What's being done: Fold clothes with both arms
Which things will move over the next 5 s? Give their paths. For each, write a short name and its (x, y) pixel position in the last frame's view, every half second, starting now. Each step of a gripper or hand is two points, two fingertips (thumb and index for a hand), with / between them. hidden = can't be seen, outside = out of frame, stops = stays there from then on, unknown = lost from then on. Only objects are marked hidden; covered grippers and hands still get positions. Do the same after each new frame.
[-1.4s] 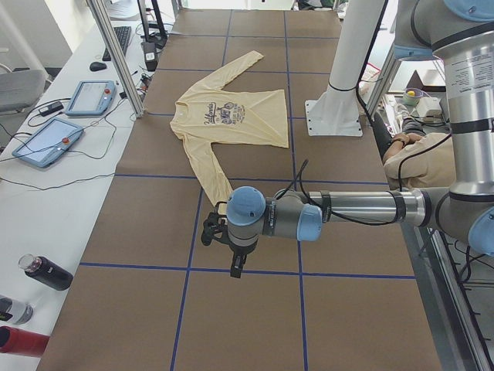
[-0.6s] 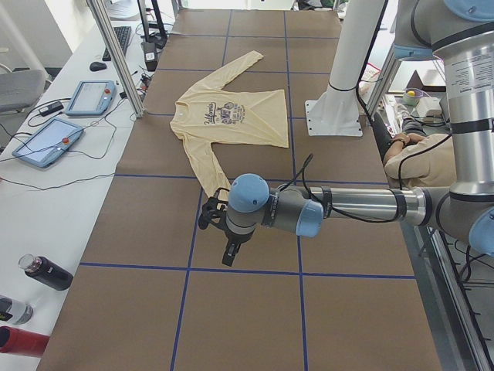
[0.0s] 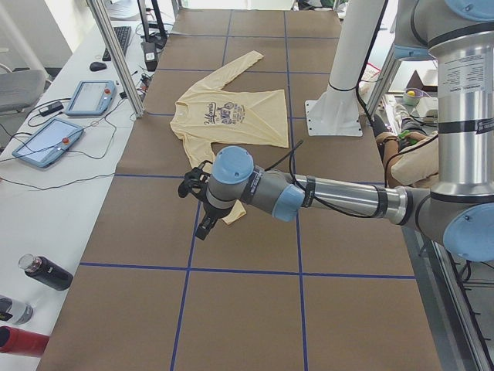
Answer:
hand on the left: (391, 134)/(384, 133) (390, 136)/(383, 135) (389, 138)/(383, 136) (388, 140)/(382, 138) (392, 141)/(387, 138) (396, 141)/(392, 137) (398, 138)/(397, 131) (400, 138)/(397, 133) (406, 133)/(405, 128) (413, 128)/(414, 122) (418, 124)/(420, 119)
robot's left gripper: (204, 235)/(219, 212) (183, 217)/(202, 196) (174, 208)/(195, 190) (174, 207)/(196, 189) (174, 207)/(196, 189) (174, 208)/(196, 190) stops
robot's right gripper: outside outside (244, 7)/(240, 2) (241, 29)/(239, 24) (242, 47)/(241, 42) (249, 54)/(248, 49) (253, 54)/(251, 49) (253, 54)/(252, 50) (252, 54)/(252, 51) (251, 52)/(251, 52) (246, 51)/(246, 51)

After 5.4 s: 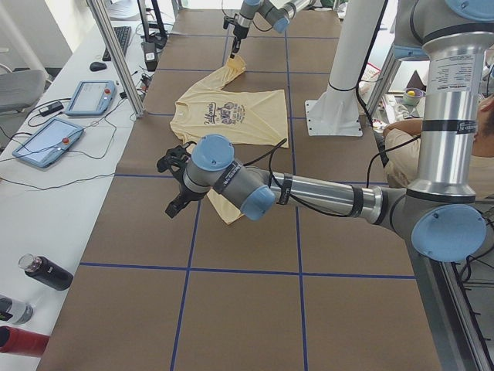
hand on the left: outside outside outside outside outside outside outside (464, 134)/(468, 132) (462, 130)/(468, 130) (460, 126)/(467, 128) (461, 124)/(468, 126)
robot's left gripper: (174, 212)/(195, 193) (174, 213)/(195, 194) (175, 214)/(195, 195) (175, 214)/(195, 195) (175, 215)/(195, 196) (175, 214)/(195, 195) (179, 210)/(197, 191) (194, 213)/(206, 194) (205, 226)/(215, 207) (213, 224)/(221, 207) (219, 224)/(225, 212)
robot's right gripper: (231, 58)/(231, 58) (210, 77)/(210, 76) (197, 101)/(197, 101) (197, 118)/(197, 118) (199, 122)/(200, 119) (195, 118)/(199, 108) (206, 87)/(208, 77) (226, 51)/(224, 42) (241, 29)/(238, 22) (245, 27)/(242, 20) (245, 27)/(242, 20)

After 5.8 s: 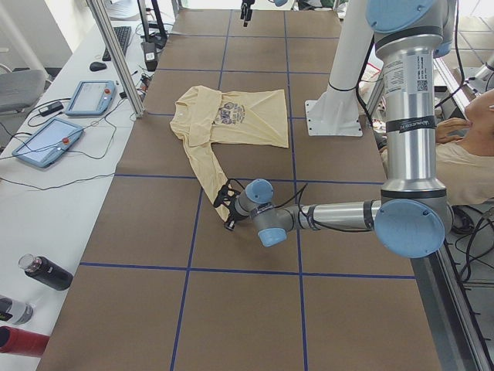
yellow long-sleeved shirt: (224, 129) (224, 129) (224, 128) (224, 128) (225, 125) (225, 121) (226, 118) stops
hand on the left: (462, 121)/(470, 124) (460, 120)/(469, 124) (459, 119)/(469, 124) (458, 118)/(468, 124) (457, 119)/(467, 126) (455, 119)/(466, 127) (454, 120)/(465, 128) (453, 120)/(464, 128) (453, 120)/(464, 128) (452, 120)/(464, 128) (431, 125)/(437, 128)
robot's left gripper: (226, 224)/(230, 216) (227, 223)/(230, 217) (232, 214)/(232, 214) (227, 184)/(227, 184) (209, 128)/(209, 128) (204, 96)/(204, 96) (205, 80)/(205, 80) (208, 74)/(208, 74) (208, 74)/(208, 73) (208, 80)/(209, 67) (222, 101)/(225, 86)
robot's right gripper: (245, 27)/(242, 20) (245, 27)/(242, 20) (245, 27)/(242, 20) (245, 27)/(242, 20) (244, 27)/(242, 20) (244, 28)/(241, 21) (244, 28)/(241, 21) (244, 28)/(241, 21) (244, 28)/(241, 21) (242, 29)/(240, 22) (241, 35)/(240, 30)

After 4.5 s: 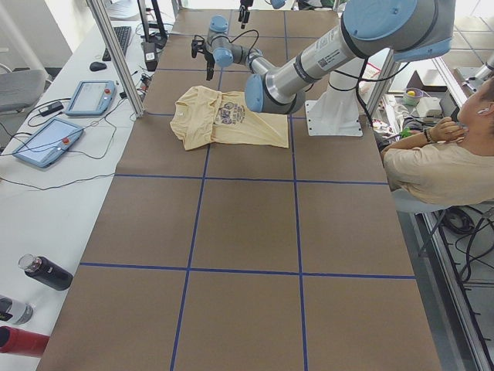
hand on the left: (452, 120)/(464, 128) (430, 125)/(436, 128) (407, 130)/(407, 128) (400, 132)/(397, 128) (398, 133)/(394, 129) stops
hand on the right: outside outside (411, 135)/(408, 131) (407, 132)/(403, 128) (401, 128)/(398, 124) (397, 124)/(393, 120) (397, 124)/(394, 120) (396, 126)/(392, 123) (394, 129)/(391, 127) stops
robot's left gripper: (209, 81)/(209, 68) (224, 103)/(227, 88) (240, 123)/(245, 107) (260, 137)/(263, 121) (277, 142)/(278, 130) (281, 146)/(283, 136) (282, 148)/(283, 140) (282, 145)/(282, 141) stops
robot's right gripper: (242, 29)/(239, 22) (241, 36)/(241, 31) (256, 53)/(256, 48) (275, 71)/(276, 63) (278, 73)/(279, 65) (278, 74)/(279, 66) (278, 74)/(279, 66) (278, 74)/(279, 66) (277, 78)/(278, 69) (279, 87)/(279, 79) (283, 91)/(283, 85)

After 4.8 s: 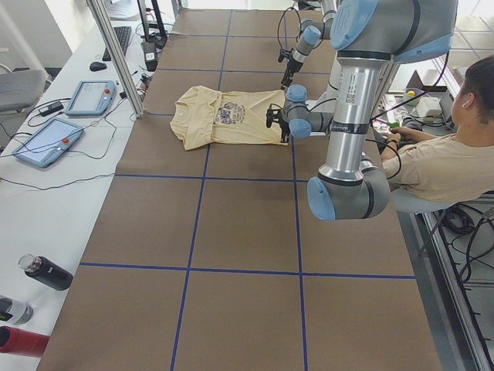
yellow long-sleeved shirt: (227, 117) (227, 117) (227, 117) (227, 117) (227, 117) (227, 117) (229, 117) (234, 115) (241, 117) (249, 119) (252, 121)
hand on the left: (398, 136)/(392, 133) (399, 132)/(394, 128) (400, 128)/(397, 124) (399, 128)/(395, 124) (399, 128)/(394, 124) (399, 127)/(394, 123) (398, 127)/(394, 123) (398, 129)/(393, 126) outside outside outside
hand on the right: (394, 131)/(390, 128) (398, 129)/(394, 126) (401, 128)/(398, 123) (401, 128)/(398, 122) (401, 128)/(399, 122) (401, 128)/(399, 122) (401, 129)/(399, 123) (400, 133)/(398, 127) (397, 134)/(395, 130) (395, 136)/(391, 132) (393, 137)/(389, 134)
robot's left gripper: (282, 142)/(282, 142) (282, 142)/(282, 142) (282, 141)/(282, 141) (282, 141)/(282, 141) (282, 141)/(282, 141) (282, 141)/(282, 141) (283, 136)/(283, 136) (296, 111)/(296, 111) (315, 94)/(315, 94) (296, 110)/(296, 110) (266, 120)/(266, 120)
robot's right gripper: (282, 90)/(282, 84) (283, 92)/(283, 86) (283, 92)/(283, 87) (282, 92)/(282, 88) (282, 92)/(282, 89) (282, 92)/(282, 92) (280, 90)/(280, 90) (285, 75)/(285, 75) (308, 52)/(308, 52) (288, 65)/(288, 65) (258, 70)/(258, 70)

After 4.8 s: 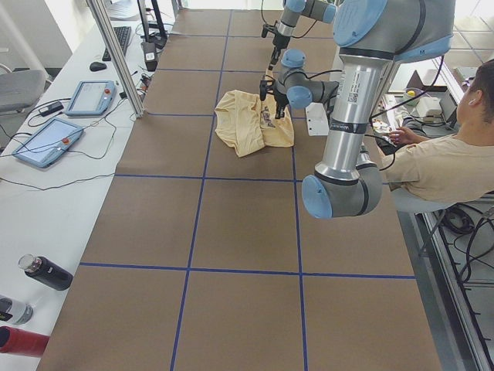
robot's left gripper: (275, 119)/(275, 119) (255, 119)/(255, 119) (242, 123)/(242, 123) (231, 142)/(231, 142) (228, 142)/(228, 142) (229, 138)/(231, 127) (245, 143)/(248, 128) (268, 145)/(269, 130) (271, 148)/(271, 137) (272, 147)/(272, 139) (275, 143)/(275, 141)
robot's right gripper: (268, 70)/(268, 70) (245, 73)/(245, 73) (234, 78)/(234, 78) (230, 89)/(230, 89) (229, 91)/(230, 89) (228, 83)/(230, 76) (232, 74)/(232, 67) stops

